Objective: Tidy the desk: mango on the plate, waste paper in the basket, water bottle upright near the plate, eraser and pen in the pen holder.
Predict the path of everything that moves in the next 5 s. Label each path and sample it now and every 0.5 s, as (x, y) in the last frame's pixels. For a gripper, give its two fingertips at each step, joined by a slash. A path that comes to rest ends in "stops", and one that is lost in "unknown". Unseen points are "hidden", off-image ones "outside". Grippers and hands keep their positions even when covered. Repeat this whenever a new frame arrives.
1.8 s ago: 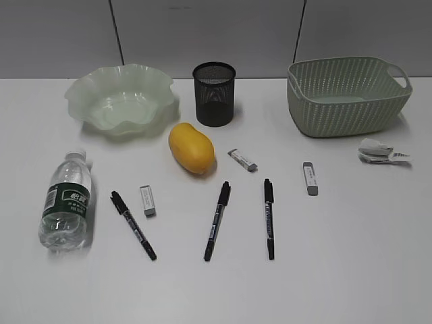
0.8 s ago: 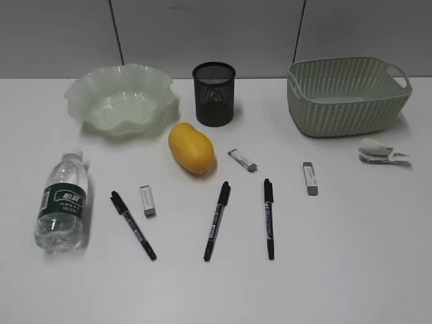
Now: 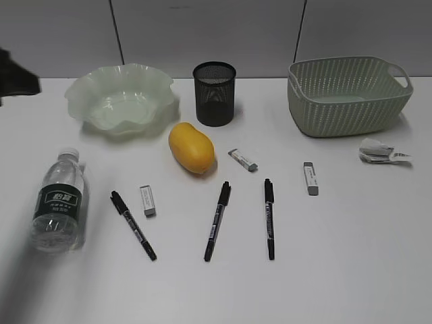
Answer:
yellow mango: (192, 148) (192, 148) (192, 148) (189, 139) (157, 57) (119, 80) (112, 97) (113, 99) (127, 101) (134, 103) (134, 103)
robot's left gripper: outside/(34, 86) (184, 117)/(215, 103) (166, 142)/(199, 130) (179, 163)/(209, 148) (142, 63)/(179, 57) (103, 84)/(135, 77) (101, 86)/(135, 81) (58, 26)/(95, 29) outside outside outside

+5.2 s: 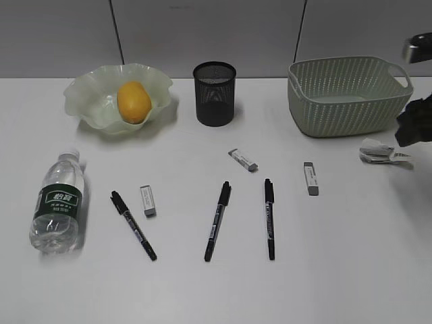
crumpled waste paper: (382, 152) (380, 149) (380, 81) hidden hidden hidden hidden hidden hidden hidden hidden
water bottle with green label: (58, 203) (56, 203) (57, 203) (56, 203) (57, 203) (57, 203) (56, 203) (56, 200) (53, 190) (49, 136) (61, 145)
robot's left gripper: outside outside outside outside outside outside outside (38, 157)/(84, 154) (56, 187)/(85, 185) (37, 96)/(66, 93) (46, 117)/(74, 122)
robot's right gripper: (405, 137)/outside (371, 151)/(390, 141) (381, 88)/(382, 88) (344, 74)/(362, 72) (402, 75)/outside outside stops

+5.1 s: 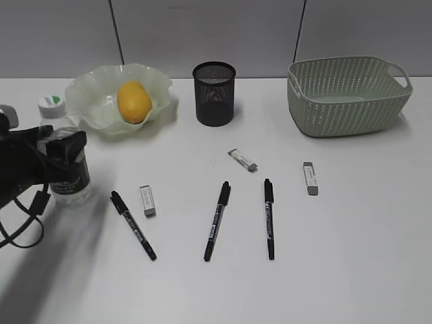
water bottle with green label: (65, 153) (57, 165) stops
black marker pen: (269, 219) (269, 219) (269, 219) (269, 219) (269, 219) (269, 219) (269, 219) (270, 219) (270, 219) (261, 110) (207, 27)
robot's left gripper: (53, 131)/(81, 136) (37, 146)/(73, 153) outside/(45, 100) outside outside stops
robot's right gripper: outside outside outside outside outside outside (283, 179)/(304, 179) (253, 186)/(276, 185) (257, 196)/(270, 195) (252, 96)/(260, 94) outside

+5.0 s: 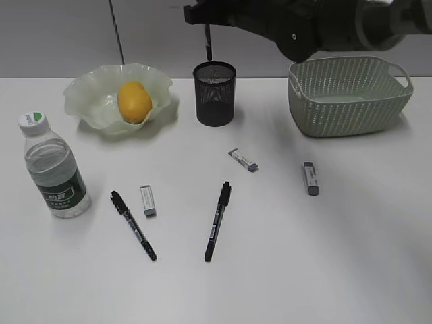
black marker pen: (207, 27) (212, 74) (217, 86) (221, 89) stops
black marker pen: (217, 221) (217, 221) (217, 221) (217, 221) (217, 221) (217, 221) (217, 221) (217, 221) (211, 216) (213, 118) (217, 41)
robot's left gripper: outside outside outside outside outside outside/(12, 153) (169, 172)/(198, 176) (205, 185)/(232, 191) (210, 202)/(218, 205) (241, 90)/(248, 92) outside
robot's right gripper: outside (212, 7)/(228, 4) (231, 15)/(263, 7) outside outside stops

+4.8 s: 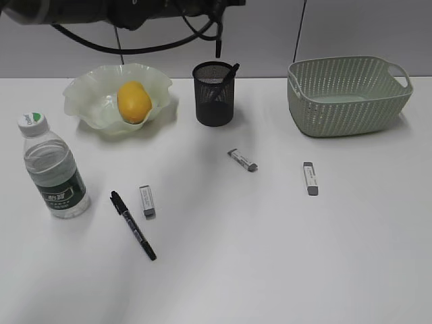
black marker pen: (219, 22) (214, 69) (217, 92) (217, 92) (217, 92) (217, 92) (217, 92) hidden (217, 92) (217, 92) hidden
black marker pen: (133, 225) (133, 225) (133, 225) (133, 225) (133, 225) (133, 225) (133, 225) (133, 225) (133, 225) (131, 228) (138, 208)
robot's left gripper: outside (220, 11)/(225, 13) (196, 3)/(222, 8) (61, 11)/(94, 21) outside stops
robot's right gripper: outside outside outside outside outside outside (305, 189)/(331, 176) (154, 187)/(176, 173) (113, 219)/(135, 202) (116, 227)/(131, 214) (128, 220)/(132, 216)

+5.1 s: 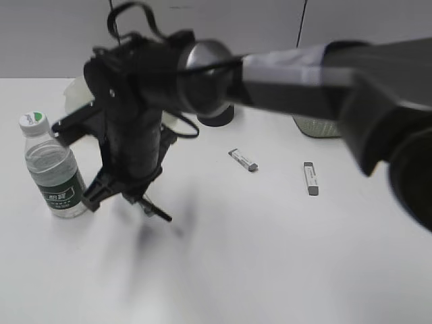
black marker pen: (140, 201) (187, 33) (206, 21) (210, 62) (213, 72) (216, 81) (217, 85) stops
robot's left gripper: outside outside outside outside outside outside outside outside (169, 122)/(178, 140) (161, 153)/(184, 157) (143, 177)/(169, 168)
robot's right gripper: (128, 196)/(133, 192) (192, 4)/(197, 3) (204, 2)/(209, 1) (202, 29)/(222, 25) (223, 16)/(253, 8) (409, 200)/outside outside stops

